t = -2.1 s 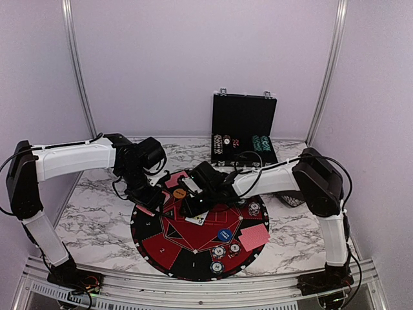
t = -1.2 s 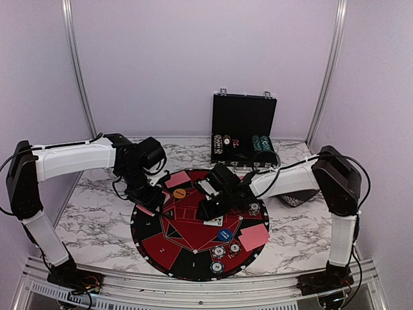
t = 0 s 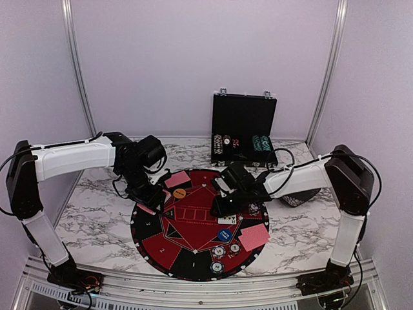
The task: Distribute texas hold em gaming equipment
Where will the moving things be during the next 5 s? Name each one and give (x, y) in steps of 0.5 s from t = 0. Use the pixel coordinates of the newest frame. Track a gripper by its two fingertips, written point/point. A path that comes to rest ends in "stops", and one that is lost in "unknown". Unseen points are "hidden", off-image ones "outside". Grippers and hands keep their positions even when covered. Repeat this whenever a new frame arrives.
king playing card: (154, 201) (155, 200) (158, 202) (162, 202) (164, 202) (165, 202) (165, 202) (165, 202) (168, 199) (171, 197) (172, 196)
red-backed card deck: (154, 202) (154, 202) (158, 203) (162, 203) stops
left gripper: (160, 205)/(159, 211) (161, 205)/(159, 210) (164, 206)/(163, 211) (168, 206)/(167, 211) stops
right gripper: (211, 214)/(217, 218) (210, 209)/(217, 213) (192, 192)/(198, 198) (186, 190)/(191, 198) (181, 194)/(187, 204) (176, 193)/(182, 204) (172, 194)/(178, 205) (173, 193)/(177, 201) (176, 192)/(178, 196) (178, 191)/(179, 193) (179, 190)/(180, 192)

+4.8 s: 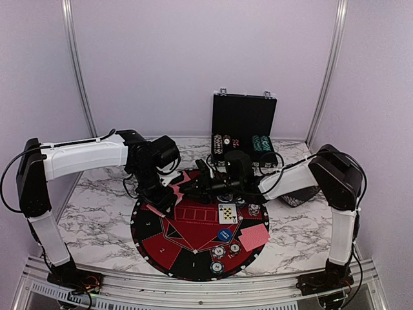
king playing card: (172, 196) (173, 195) (174, 194) (179, 191) (195, 184) (217, 179) (213, 186) (211, 196) (202, 213) (201, 217) (201, 217)
right gripper: (179, 190)/(180, 192) (180, 190)/(180, 192) (182, 189)/(182, 191) (188, 185)/(189, 187) (207, 178)/(208, 180) (224, 174)/(225, 175) (217, 185)/(217, 187) (214, 204)/(213, 203) (205, 214)/(204, 213) (201, 213)/(196, 209) (182, 213)/(187, 218)

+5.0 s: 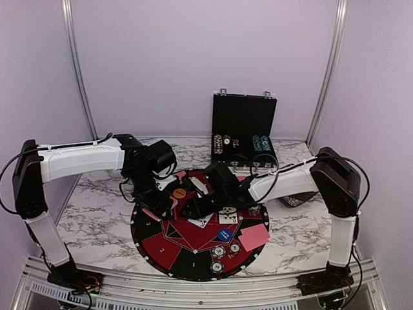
king playing card: (201, 217) (201, 217) (201, 217) (204, 216) (207, 214) (207, 214) (211, 213) stops
right gripper: (181, 213)/(187, 218) (180, 215)/(186, 219) (180, 216)/(186, 220) (185, 218)/(191, 222) (189, 217)/(196, 221) (190, 212)/(197, 216) (193, 212)/(201, 216) (194, 212)/(201, 216) (187, 199)/(193, 203) (177, 190)/(183, 196) (172, 192)/(179, 200)

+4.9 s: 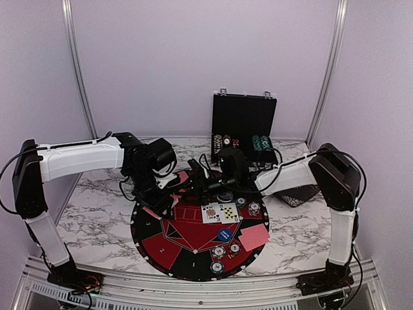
red ten playing card: (161, 205) (161, 204) (161, 204) (161, 204) (163, 202) (166, 199) (169, 197) (170, 197) (171, 196) (176, 192) (192, 183)
right gripper: (173, 191)/(180, 199) (170, 193)/(177, 202) (167, 194)/(173, 204) (167, 196)/(171, 202) (170, 194)/(172, 198) (173, 192)/(174, 194) (176, 192)/(177, 194) (177, 192)/(178, 194) (179, 191)/(179, 193) (185, 187)/(186, 189) (201, 179)/(202, 181)

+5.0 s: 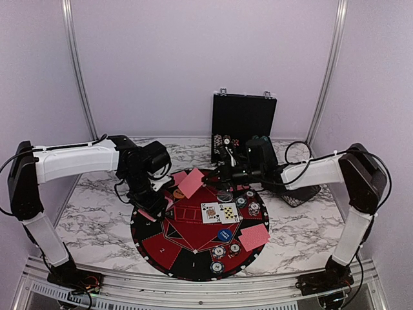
red ten playing card: (192, 183) (196, 179) (193, 187) (190, 203) (192, 212) stops
red-backed card deck: (156, 207) (147, 205) (147, 205) (147, 205) (147, 205) (147, 205) (147, 205) (140, 204) (136, 204) stops
left gripper: (161, 210)/(160, 216) (153, 207)/(152, 212) (153, 207)/(152, 212) (153, 207)/(152, 212) (153, 207)/(152, 212) (153, 207)/(152, 212) (153, 207)/(152, 212) (145, 206)/(144, 212) (141, 205)/(140, 211) stops
right gripper: (201, 179)/(202, 181) (201, 178)/(201, 180) (197, 195)/(196, 194) (195, 211)/(194, 210) (198, 223)/(194, 217) (196, 212)/(190, 207) (191, 213)/(185, 207) (179, 216)/(170, 211) (171, 217)/(160, 212) stops

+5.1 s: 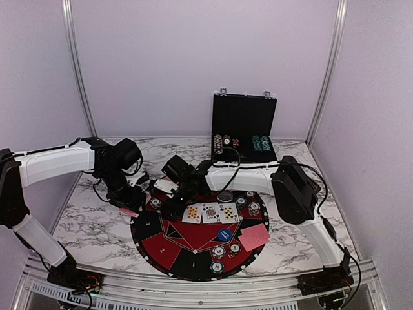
black triangular all-in marker: (170, 214) (170, 214) (170, 214) (170, 214) (171, 215) (175, 217) (180, 217) (187, 223) (196, 232) (201, 238) (202, 240)
right gripper: (173, 220)/(161, 213) (172, 219)/(162, 213) (172, 219)/(162, 213) (172, 220)/(162, 213) (174, 221)/(164, 215) (177, 223)/(168, 218) (183, 223)/(173, 217) (191, 229)/(181, 223) (199, 238)/(190, 232) (204, 244)/(195, 238) (205, 247)/(196, 240)

